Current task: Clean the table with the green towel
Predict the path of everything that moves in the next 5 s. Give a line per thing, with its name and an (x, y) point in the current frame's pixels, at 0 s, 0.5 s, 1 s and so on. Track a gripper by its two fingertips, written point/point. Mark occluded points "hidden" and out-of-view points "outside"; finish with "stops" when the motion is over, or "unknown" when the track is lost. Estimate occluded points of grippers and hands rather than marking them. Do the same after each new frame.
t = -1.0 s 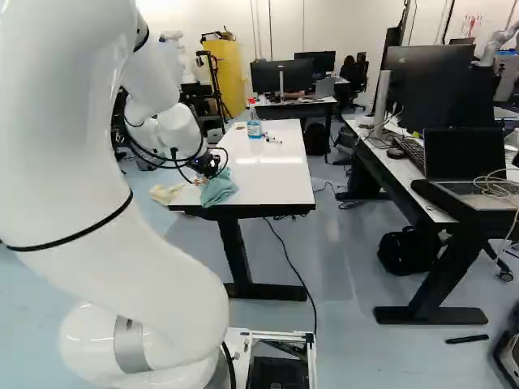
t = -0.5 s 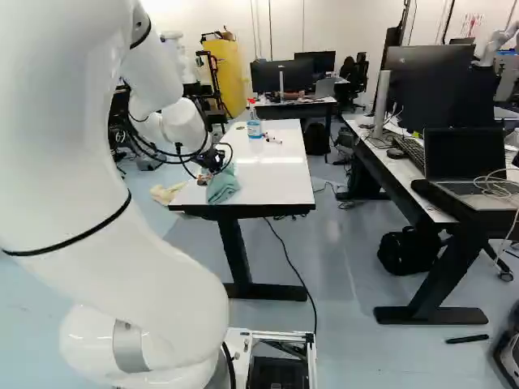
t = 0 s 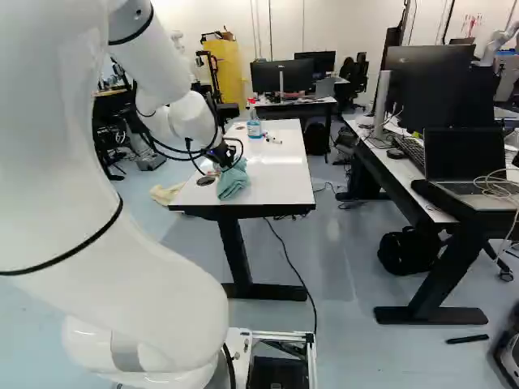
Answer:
robot's right gripper: (232, 168)/(233, 168) (238, 169)/(239, 169) (233, 168)/(235, 168) (222, 168)/(245, 167) (216, 168)/(249, 167) (213, 173)/(248, 171) (215, 176)/(250, 175) (215, 177)/(250, 176) (217, 178)/(252, 177) (219, 180)/(253, 179) (220, 182)/(255, 182)

